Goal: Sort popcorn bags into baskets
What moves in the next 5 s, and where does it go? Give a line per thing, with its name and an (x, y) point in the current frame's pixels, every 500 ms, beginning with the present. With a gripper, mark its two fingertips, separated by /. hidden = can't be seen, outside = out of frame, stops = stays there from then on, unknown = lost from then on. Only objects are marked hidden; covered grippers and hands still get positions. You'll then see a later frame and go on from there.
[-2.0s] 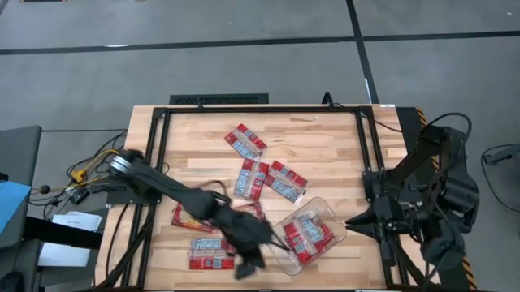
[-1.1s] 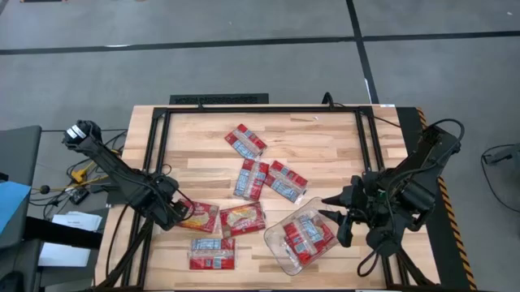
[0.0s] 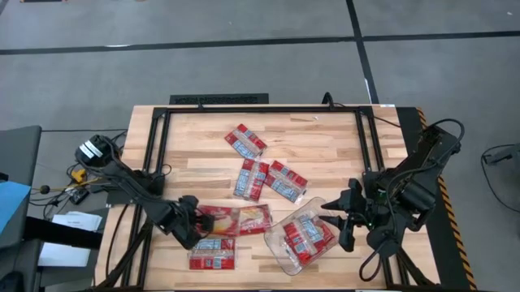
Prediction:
red popcorn bag: (216, 220) (230, 220) (241, 219) (244, 217) (244, 217) (243, 217) (243, 217) (242, 217) (243, 217) (245, 217) (248, 211)
robot's left gripper: (197, 221)/(211, 222) (216, 219)/(217, 219) (225, 216)/(225, 216) (236, 208)/(236, 208) (210, 192)/(212, 193) (198, 202)/(208, 206) (209, 209)/(218, 208) (219, 214)/(227, 213) (225, 217)/(232, 216) (228, 213)/(230, 213) (236, 207)/(236, 207)
robot's right gripper: (318, 217)/(321, 206) (318, 214)/(320, 205) (319, 213)/(320, 206) (319, 214)/(321, 207) (281, 221)/(281, 218) (265, 219)/(265, 218) (264, 219)/(264, 218) (260, 215)/(260, 214) (256, 210)/(256, 209) (259, 211)/(259, 210) (281, 202)/(281, 201)

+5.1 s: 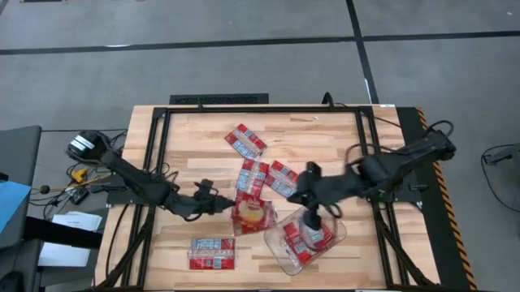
red popcorn bag: (249, 209) (253, 197) (268, 210) (279, 223) (291, 235) (299, 244) (299, 244) (298, 243) stops
robot's left gripper: (237, 203)/(237, 203) (247, 191)/(247, 191) (271, 205)/(271, 205) (296, 222)/(296, 222) (308, 221)/(308, 221) (302, 267)/(305, 268) (292, 281)/(295, 281) (250, 245)/(251, 250) (234, 229)/(237, 235) (227, 234)/(229, 240) (227, 234)/(229, 240)
robot's right gripper: (288, 201)/(288, 200) (309, 221)/(309, 220) (323, 236)/(323, 236) (332, 246)/(332, 244) (333, 247)/(333, 245) (332, 249)/(331, 247) (333, 252)/(332, 250) (321, 259)/(321, 257) (299, 257)/(299, 255) (313, 258)/(313, 258) (304, 257)/(304, 256)

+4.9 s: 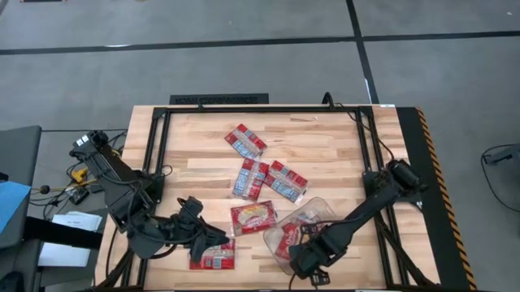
red and blue popcorn bag: (212, 253) (212, 253) (212, 253) (212, 253) (223, 253) (241, 253) (241, 248) (245, 235) (266, 222) (293, 221) (305, 229)
robot's left gripper: (227, 234)/(229, 240) (207, 235)/(211, 243) (170, 257)/(181, 264) (186, 257)/(199, 264) (208, 250)/(217, 254) (225, 250)/(226, 250) (229, 249)/(229, 249) (236, 233)/(236, 233) (258, 216)/(258, 216) (289, 215)/(289, 215) (307, 232)/(308, 232)
robot's right gripper: (308, 259)/(308, 257) (301, 254)/(300, 252) (305, 255)/(304, 251) (304, 255)/(303, 250) (300, 253)/(299, 248) (295, 254)/(295, 249) (298, 260)/(298, 255) (312, 258)/(312, 253) (323, 253)/(322, 247) stops

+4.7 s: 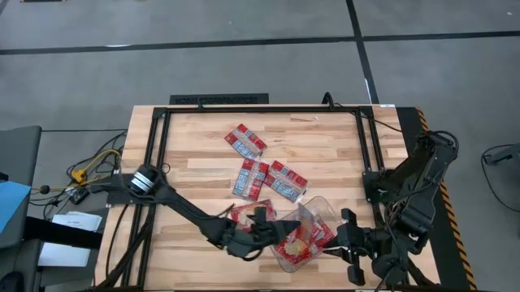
red popcorn bag: (297, 239) (297, 239) (298, 239) (298, 240) (296, 243) (292, 240) (295, 237) (298, 230) (299, 228) stops
red and blue popcorn bag: (304, 225) (305, 232) (307, 238) (305, 242) (297, 239) (289, 235) (289, 232) (295, 228) (296, 228) stops
clear plastic basket: (305, 234) (305, 234) (305, 234) (305, 236) (302, 238) (297, 236) (299, 233) (301, 227) (302, 224) stops
robot's left gripper: (301, 221)/(301, 221) (309, 246)/(311, 246) (305, 277)/(308, 278) (299, 242)/(307, 244) (272, 226)/(282, 231) (247, 210)/(257, 217) (229, 195)/(239, 203) (221, 200)/(231, 209) (223, 195)/(232, 205) (219, 197)/(229, 207) (223, 214)/(233, 220)
robot's right gripper: (324, 253)/(323, 248) (327, 258)/(327, 252) (330, 258)/(330, 252) (325, 257)/(325, 252) (325, 254)/(325, 248) (306, 246)/(306, 241) (297, 258)/(296, 253) (317, 225)/(317, 220) (285, 215)/(285, 212) (297, 237)/(296, 233) (282, 218)/(283, 215)

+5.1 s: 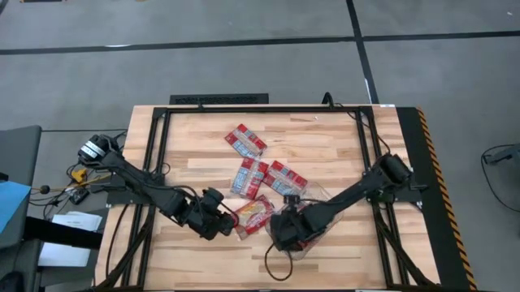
red popcorn bag: (253, 217) (253, 217) (254, 217) (256, 219) (257, 222) (259, 225) (276, 219) (295, 223) (305, 230) stops
robot's left gripper: (223, 214)/(233, 220) (227, 213)/(238, 218) (234, 213)/(246, 221) (241, 221)/(250, 227) (249, 226)/(253, 229) (253, 230)/(253, 230) (255, 211)/(255, 211) (292, 228)/(292, 228) (295, 225)/(298, 227) (281, 201)/(286, 207) (232, 170)/(242, 176)
robot's right gripper: (282, 221)/(283, 218) (293, 226)/(293, 222) (297, 227)/(298, 223) (300, 231)/(300, 227) (300, 229)/(300, 226) (310, 229)/(310, 226) (326, 223)/(327, 219) (327, 224)/(327, 220) (328, 226)/(328, 222) (328, 225)/(328, 221) (322, 214)/(323, 211)

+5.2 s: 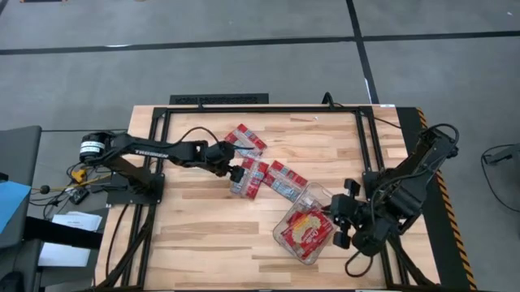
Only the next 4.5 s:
red and blue popcorn bag: (249, 178) (253, 179) (260, 179) (266, 179) (273, 182) (281, 197) (302, 214) (306, 232) stops
robot's left gripper: (232, 170)/(244, 175) (242, 177)/(253, 180) (254, 184)/(256, 185) (261, 182)/(261, 182) (263, 178)/(263, 178) (267, 191)/(267, 191) (295, 209)/(295, 209) (296, 215)/(300, 218) (274, 166)/(283, 172) (261, 160)/(269, 165)
robot's right gripper: (320, 211)/(321, 208) (315, 204)/(317, 200) (315, 203)/(316, 200) (314, 203)/(316, 200) (315, 205)/(316, 201) (318, 211)/(319, 208) (322, 218)/(323, 215) (324, 221)/(325, 217) (323, 217)/(324, 213) (315, 202)/(317, 199)

